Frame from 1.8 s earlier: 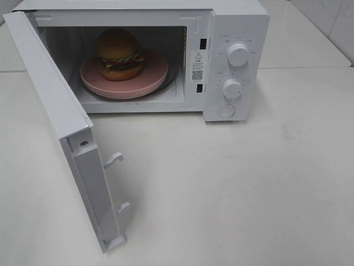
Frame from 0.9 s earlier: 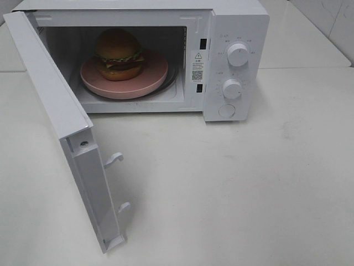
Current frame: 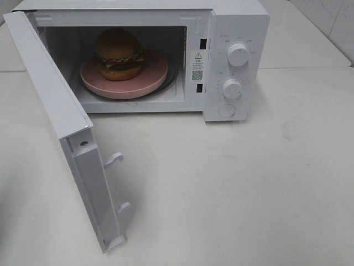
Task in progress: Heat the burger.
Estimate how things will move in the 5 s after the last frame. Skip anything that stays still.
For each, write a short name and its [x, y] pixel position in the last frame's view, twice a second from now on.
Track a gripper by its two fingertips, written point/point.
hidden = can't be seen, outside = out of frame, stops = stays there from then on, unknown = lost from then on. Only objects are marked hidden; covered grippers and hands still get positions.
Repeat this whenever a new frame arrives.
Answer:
white microwave door: [65, 125] [65, 125] [65, 125] [69, 122] [86, 104] [103, 85] [117, 70] stops
left gripper: outside outside outside [34, 84]/[37, 88] [73, 75]/[76, 78] [112, 66]/[116, 68] [145, 59]/[150, 60] [153, 61]/[158, 62] [160, 77]/[165, 79] [184, 110]/[190, 114] [103, 114]/[109, 117]

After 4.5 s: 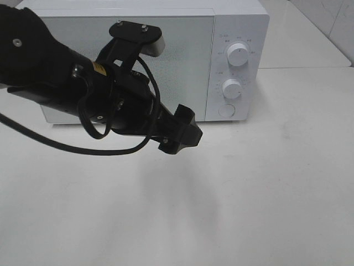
left gripper: [184, 110]/[190, 114] [103, 114]/[109, 117] outside outside outside outside outside outside outside outside outside

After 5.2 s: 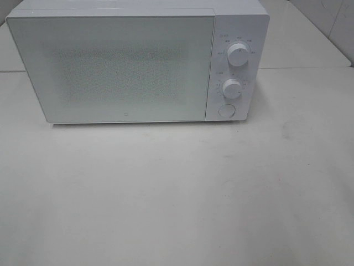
right gripper: outside [329, 62]/[332, 55] [312, 57]/[333, 47] [312, 74]/[340, 70] [297, 80]/[346, 75] [262, 103]/[316, 100] [241, 115]/[294, 113] [244, 110]/[297, 109] [240, 108]/[289, 107] [223, 101]/[268, 100] [214, 93]/[256, 92]

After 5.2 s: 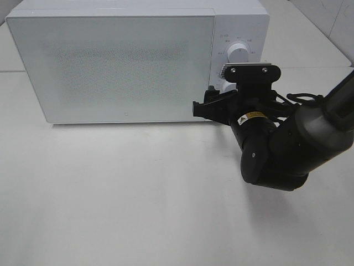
right gripper: [211, 91]/[253, 90] [212, 86]/[253, 86] [211, 89]/[252, 88] [212, 91]/[250, 90] [215, 90]/[248, 89] [222, 89]/[242, 89] [222, 89]/[242, 89] [223, 86]/[241, 92] [226, 82]/[238, 95] [231, 80]/[234, 98] [233, 80]/[230, 98]

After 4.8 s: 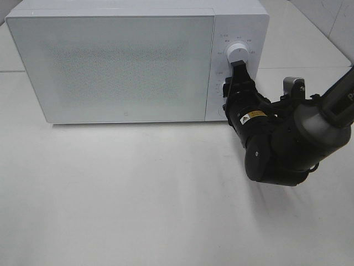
right gripper: [233, 80]/[231, 98] [234, 80]/[229, 98] [236, 80]/[228, 98] [235, 80]/[228, 98] [234, 82]/[229, 105] [230, 87]/[230, 122] [222, 107]/[226, 127] [210, 137]/[218, 124] [226, 178]/[225, 147] [262, 169]/[269, 125] [330, 167]/[339, 122]

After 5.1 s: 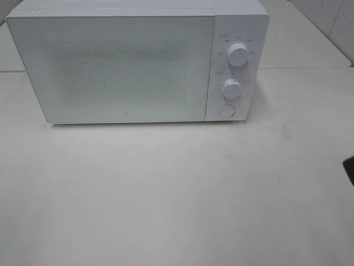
right gripper: [345, 167]/[353, 123] outside outside outside outside outside [332, 73]/[339, 64] [316, 75]/[340, 69] [289, 105]/[340, 101] [252, 119]/[306, 116] [234, 120]/[286, 119]

